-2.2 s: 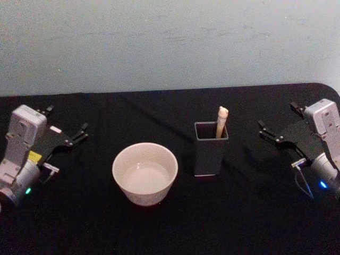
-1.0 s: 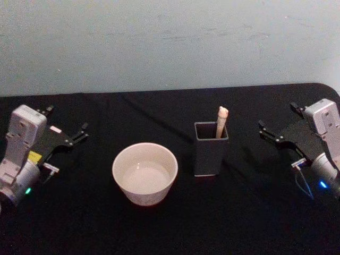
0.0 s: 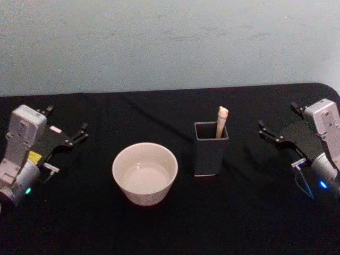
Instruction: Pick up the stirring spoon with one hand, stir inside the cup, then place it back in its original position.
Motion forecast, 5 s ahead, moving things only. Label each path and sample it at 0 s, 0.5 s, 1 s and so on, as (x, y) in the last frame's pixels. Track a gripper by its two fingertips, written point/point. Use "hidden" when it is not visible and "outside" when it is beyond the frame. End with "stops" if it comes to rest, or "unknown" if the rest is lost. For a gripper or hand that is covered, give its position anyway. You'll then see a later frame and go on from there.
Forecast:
metal spoon with beige handle: (218, 135) (218, 135) (218, 135) (218, 135) (218, 135) (218, 135) (218, 135) (221, 135) (220, 131) (220, 118) (220, 97)
robot's right gripper: (263, 123)/(293, 106) (257, 119)/(288, 103) (240, 124)/(267, 109) (222, 120)/(248, 105) (210, 120)/(235, 105) (211, 120)/(235, 105) (216, 116)/(230, 108) (221, 114)/(227, 110) (221, 111)/(227, 108) (220, 97)/(226, 93) (226, 71)/(232, 67)

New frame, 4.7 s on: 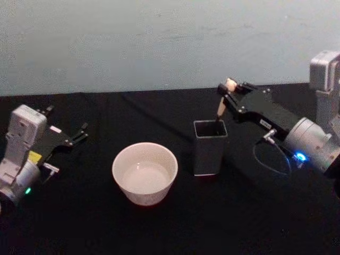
metal spoon with beige handle: (220, 110) (219, 88) (188, 98) (165, 127) (152, 145) (150, 148) (156, 151) (156, 162) (145, 160) (153, 148) (158, 155)
robot's right gripper: (223, 86)/(229, 82) (225, 63)/(231, 58) (190, 74)/(196, 68) (159, 110)/(164, 103) (146, 130)/(151, 123) (143, 133)/(148, 125) (153, 130)/(158, 123) (150, 150)/(154, 142) (138, 142)/(142, 135) (147, 130)/(152, 123) (156, 137)/(160, 130)

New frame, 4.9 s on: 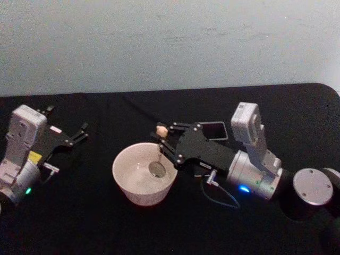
metal spoon with beige handle: (159, 152) (154, 169) (141, 158) (150, 157) (158, 157) (152, 166) (146, 159) (149, 148) (156, 150) (156, 162) (141, 166)
robot's right gripper: (154, 134)/(159, 127) (149, 153)/(153, 146) (136, 140)/(141, 133) (144, 132)/(149, 125) (154, 133)/(159, 126) (149, 152)/(153, 145) (137, 143)/(141, 136) (145, 129)/(150, 123) (153, 128)/(158, 122) (153, 148)/(158, 141) (136, 148)/(140, 141)

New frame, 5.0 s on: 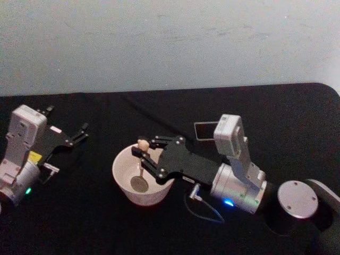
metal spoon with beige handle: (141, 166) (147, 147) (150, 146) (156, 121) (180, 95) (206, 90) (214, 98) (213, 108) (216, 120) (216, 128) (215, 132)
robot's right gripper: (136, 148)/(140, 141) (142, 129)/(147, 122) (145, 128)/(150, 122) (151, 104)/(157, 98) (179, 70)/(185, 64) (210, 65)/(217, 59) (217, 76)/(224, 70) (211, 87)/(217, 82) (216, 99)/(223, 96) (216, 107)/(223, 104) (213, 112)/(220, 108)

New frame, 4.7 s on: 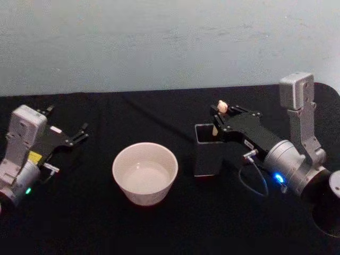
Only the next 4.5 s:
metal spoon with beige handle: (215, 130) (215, 133) (214, 136) (216, 138) stops
robot's right gripper: (215, 109)/(222, 106) (213, 112)/(220, 109) (213, 112)/(220, 109) (206, 114)/(225, 105) (201, 117)/(231, 103) (227, 71)/(261, 59) (244, 106)/(275, 94) (237, 132)/(266, 119) stops

